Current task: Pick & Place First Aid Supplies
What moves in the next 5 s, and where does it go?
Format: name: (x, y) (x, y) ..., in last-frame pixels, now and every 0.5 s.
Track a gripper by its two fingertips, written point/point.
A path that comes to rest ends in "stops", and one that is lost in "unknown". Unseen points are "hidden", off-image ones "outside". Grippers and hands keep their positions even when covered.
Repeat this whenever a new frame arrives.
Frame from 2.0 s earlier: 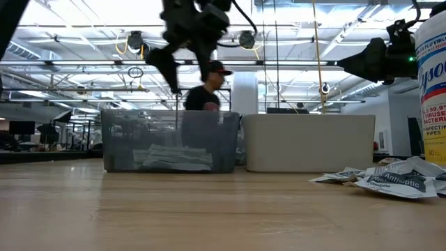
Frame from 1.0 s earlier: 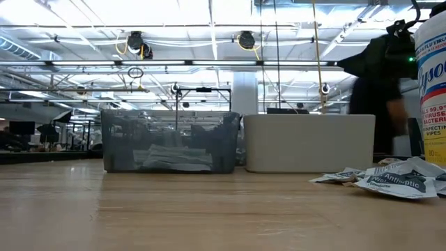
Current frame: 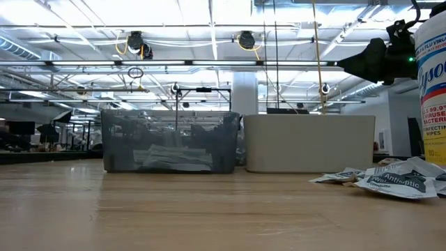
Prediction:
small wrapped bandage: hidden hidden hidden hidden hidden hidden (164, 73) (205, 100) hidden hidden hidden
robot's left gripper: outside outside outside outside outside outside (154, 75)/(154, 75) (213, 118)/(213, 118) (217, 140)/(219, 139) (211, 110)/(225, 101) (187, 85)/(200, 70)

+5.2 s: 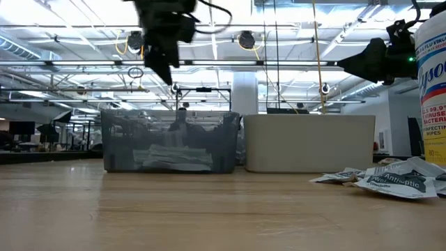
robot's left gripper: (175, 85)/(182, 69) (144, 60)/(136, 38) (121, 44)/(105, 22) (117, 50)/(99, 27) (117, 71)/(98, 48) (117, 75)/(100, 53) stops
robot's right gripper: (338, 67)/(345, 73) (338, 67)/(345, 73) (338, 67)/(345, 73) (338, 67)/(345, 73) (338, 67)/(345, 73) (338, 67)/(345, 73) (338, 67)/(345, 73) (338, 58)/(347, 64) (321, 53)/(333, 62) (315, 45)/(331, 54) (336, 52)/(358, 54)

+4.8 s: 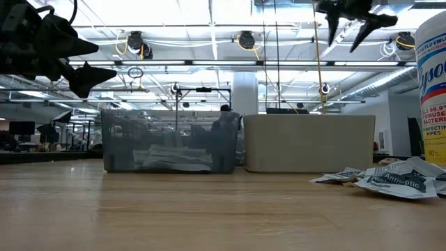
tan wrapped bandage: (390, 162) (390, 162) (390, 162) (390, 162) (389, 163) (387, 155) (386, 115) (373, 92) (329, 94) (293, 96) hidden
robot's right gripper: (327, 45)/(347, 50) (343, 65)/(362, 68) (366, 118)/(383, 118) (373, 152)/(390, 150) (387, 160)/(400, 158) (393, 158)/(393, 158) (376, 111)/(377, 111) (384, 85)/(384, 85) (330, 94)/(330, 94) (265, 104)/(265, 104) (238, 134)/(238, 134)

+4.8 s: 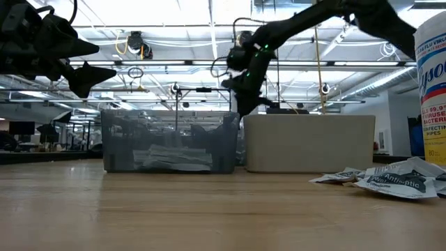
robot's right gripper: (240, 120)/(240, 120) (238, 140)/(239, 140) (237, 135)/(247, 136) (263, 102)/(274, 106) (287, 86)/(297, 91) (338, 58)/(346, 68) outside/(424, 20) outside outside outside outside

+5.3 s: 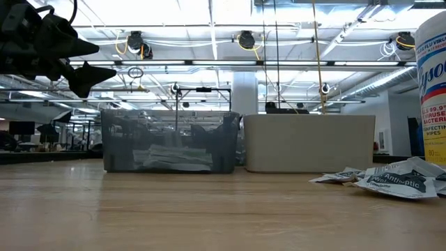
white wrapped bandage: hidden hidden hidden (340, 68) (270, 109) hidden hidden hidden hidden hidden hidden
robot's right gripper: outside outside outside (334, 67)/(334, 67) (263, 111)/(263, 111) (245, 126)/(245, 126) (248, 141)/(248, 141) (247, 139)/(251, 139) (243, 137)/(248, 138) (246, 137)/(253, 139) (242, 134)/(249, 136)

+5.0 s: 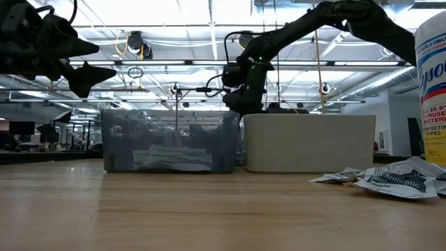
robot's right gripper: (242, 134)/(249, 136) (261, 93)/(262, 94) (294, 74)/(292, 78) (364, 18)/(348, 32) outside outside outside outside outside outside outside

